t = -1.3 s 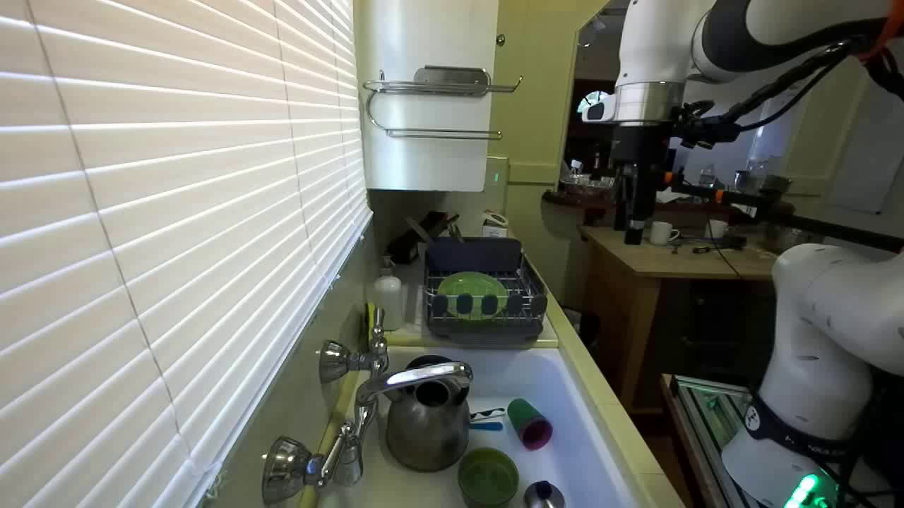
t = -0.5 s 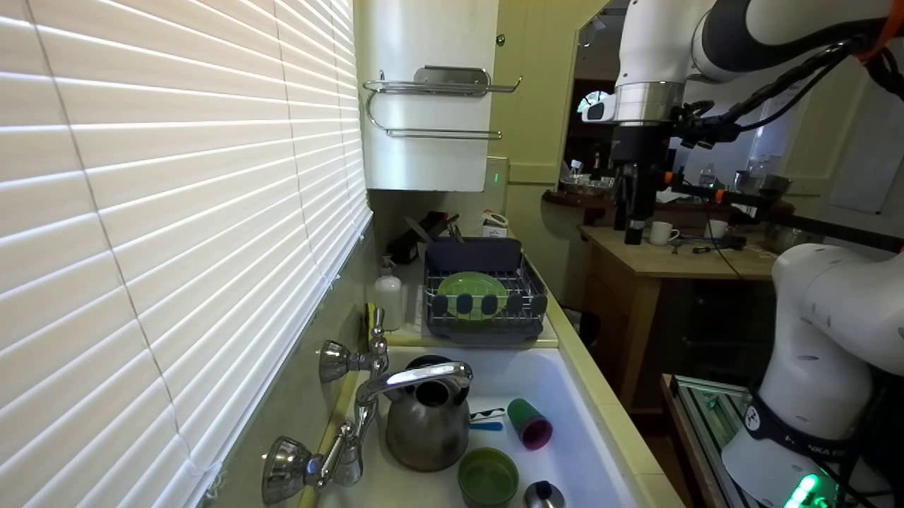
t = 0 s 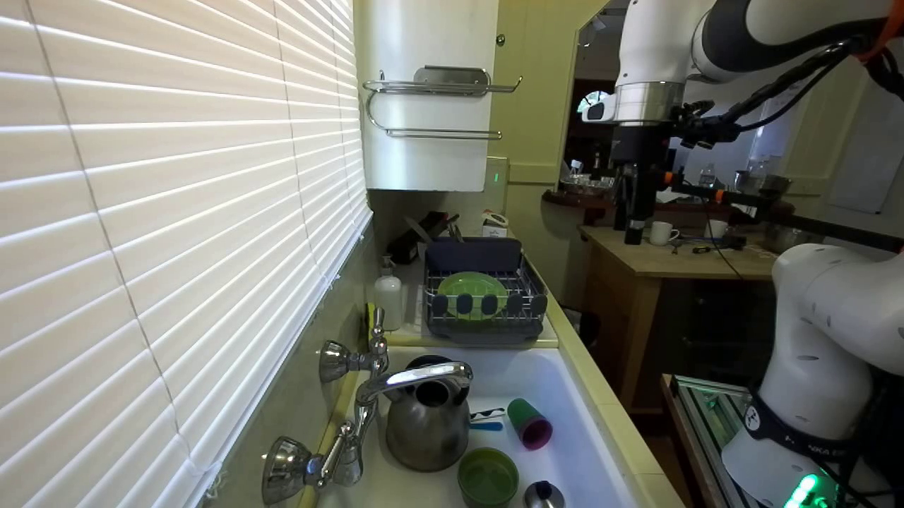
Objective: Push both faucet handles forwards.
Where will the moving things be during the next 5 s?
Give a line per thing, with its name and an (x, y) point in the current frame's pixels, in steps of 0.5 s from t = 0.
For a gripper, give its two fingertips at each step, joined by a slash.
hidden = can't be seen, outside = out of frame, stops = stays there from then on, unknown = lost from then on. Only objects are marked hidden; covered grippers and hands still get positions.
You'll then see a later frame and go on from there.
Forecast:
gripper: (618, 231)/(629, 245) (618, 231)/(629, 245) (611, 228)/(621, 242) (562, 208)/(563, 222) (508, 206)/(510, 224) (459, 226)/(461, 245) (451, 229)/(452, 249) (439, 230)/(439, 250) (390, 250)/(389, 262) (357, 294)/(357, 294) (361, 306)/(361, 306)

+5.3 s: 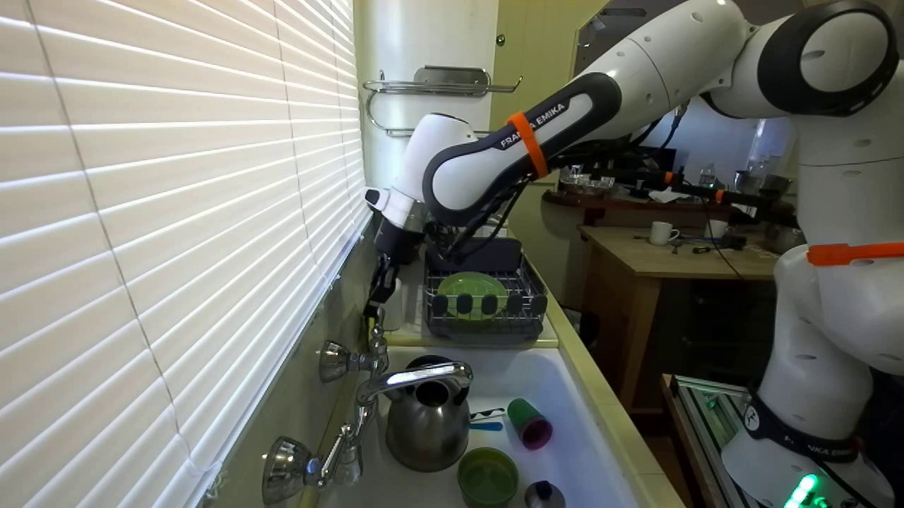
gripper: (368, 314)/(368, 314) (388, 322)/(388, 322) (390, 316)/(390, 316) (369, 296)/(369, 296) (362, 301)/(362, 301) (365, 318)/(365, 318) (367, 321)/(367, 321) (375, 322)/(375, 322) (388, 325)/(388, 325) (371, 309)/(371, 309) (346, 312)/(346, 313)

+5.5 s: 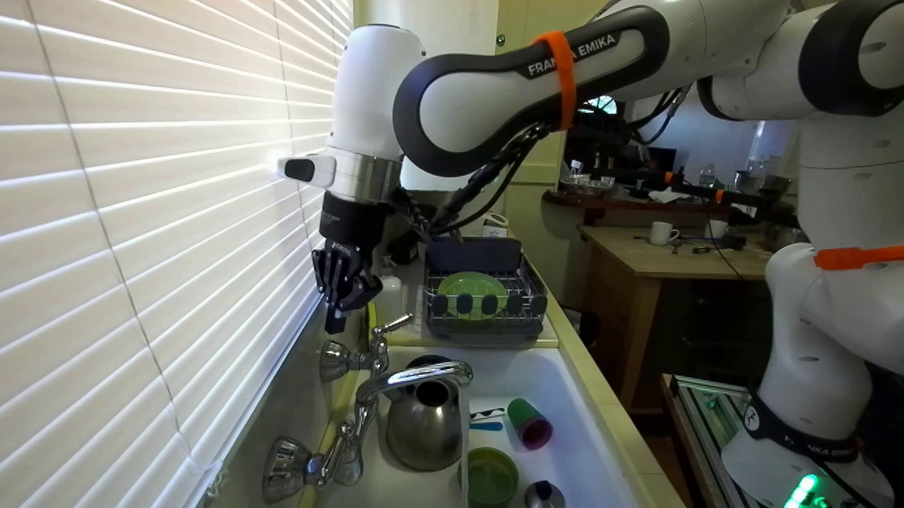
chrome faucet lever handle: (336, 450) (336, 450) (336, 450) (336, 450) (336, 450) (336, 450) (338, 451) (349, 449) (362, 445) stops
gripper: (334, 330)/(334, 330) (331, 354)/(332, 354) (337, 432)/(337, 433) (328, 430)/(328, 430) (305, 451)/(305, 452) (299, 479)/(299, 479) (305, 493)/(305, 494) (348, 494)/(348, 494) (372, 473)/(372, 474) (383, 454)/(384, 457) (546, 378)/(570, 407)

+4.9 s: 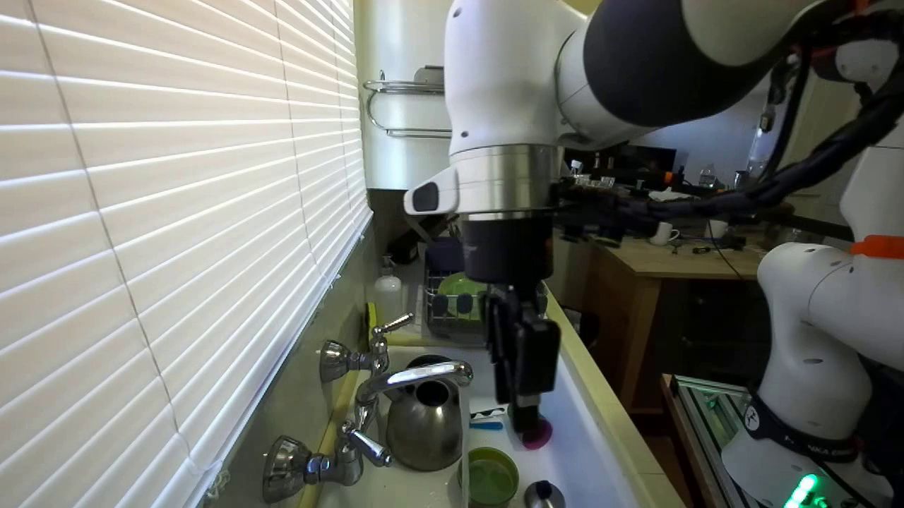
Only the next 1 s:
gripper: (500, 404)/(516, 428) (655, 289)/(692, 320) (692, 260)/(727, 288)

